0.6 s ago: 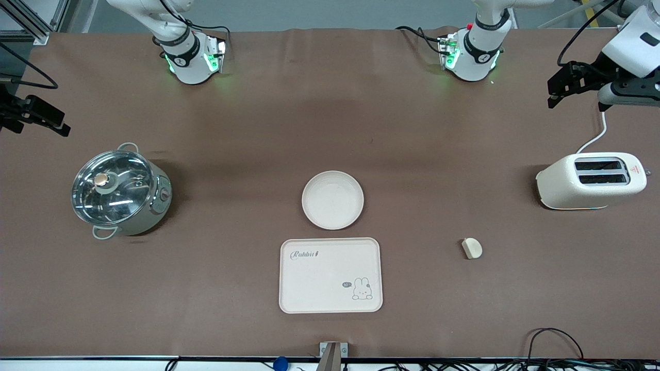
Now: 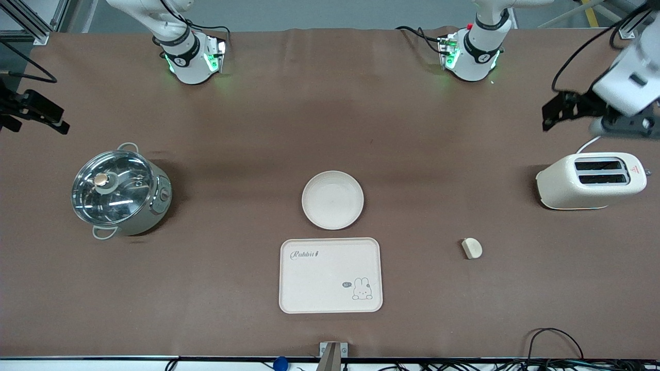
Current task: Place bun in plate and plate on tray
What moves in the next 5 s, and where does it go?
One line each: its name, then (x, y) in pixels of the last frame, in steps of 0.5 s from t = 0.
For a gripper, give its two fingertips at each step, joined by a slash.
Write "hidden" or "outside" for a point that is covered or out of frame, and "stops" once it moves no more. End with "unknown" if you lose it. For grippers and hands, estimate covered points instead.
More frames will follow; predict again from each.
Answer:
small cream bun: (471, 247) (471, 247) (471, 247) (471, 247) (459, 245) (411, 230) (355, 205) (347, 204) (350, 202) (354, 198) (354, 206)
robot's left gripper: (545, 128)/(590, 131) (503, 208)/(537, 205) (476, 236)/(504, 228) (465, 252)/(488, 244) (462, 253)/(472, 249) (406, 236)/(412, 232) (351, 204)/(357, 200) (341, 204)/(351, 198) (355, 216)/(380, 203) (437, 210)/(472, 201) (496, 182)/(539, 180)
robot's right gripper: (22, 129)/(66, 131) (91, 145)/(130, 144) (155, 172)/(186, 169) (231, 179)/(259, 181) (283, 194)/(309, 196) (287, 198)/(312, 200) (291, 202)/(316, 201) (292, 202)/(316, 200) (297, 200)/(310, 199) (302, 200)/(303, 200) (318, 205)/(319, 205)

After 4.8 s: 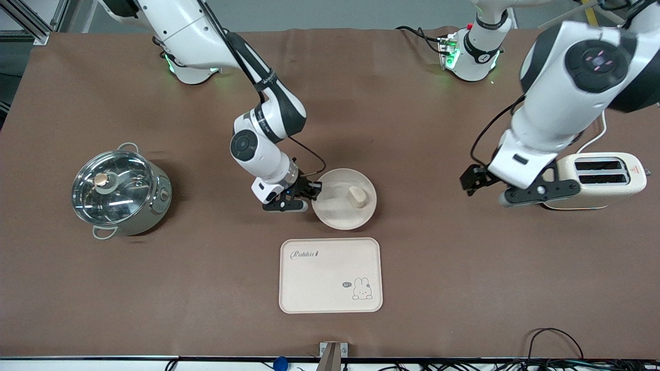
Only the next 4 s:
small cream bun: (357, 195) (350, 225) (344, 255) (339, 278) stops
round cream plate: (343, 199) (337, 226) (331, 253) (327, 274) stops
robot's left gripper: (471, 192)/(511, 186) (518, 164)/(564, 164) (541, 131)/(588, 132) (541, 131)/(588, 131) (538, 131)/(584, 132) stops
robot's right gripper: (313, 198)/(314, 198) (307, 237)/(308, 237) (301, 261)/(302, 261) (295, 264)/(298, 265) (283, 262)/(299, 266) (200, 257)/(224, 260) (72, 230)/(105, 225) outside/(21, 144) outside/(34, 103)

